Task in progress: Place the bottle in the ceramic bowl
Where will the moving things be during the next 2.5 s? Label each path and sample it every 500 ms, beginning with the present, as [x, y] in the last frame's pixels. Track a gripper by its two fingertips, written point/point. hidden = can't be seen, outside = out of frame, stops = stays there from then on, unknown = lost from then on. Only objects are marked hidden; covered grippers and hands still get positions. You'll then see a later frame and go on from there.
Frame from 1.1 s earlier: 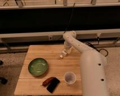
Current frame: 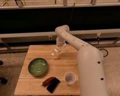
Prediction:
clear plastic bottle with white cap: [57, 50] [51, 52] [45, 56] [41, 59] [39, 60] [39, 63]
robot's right gripper: [59, 50]/[58, 50] [52, 52]/[51, 52] [46, 56]/[46, 56] [45, 60]/[41, 57] [46, 63]/[36, 57] [46, 63]/[36, 58]

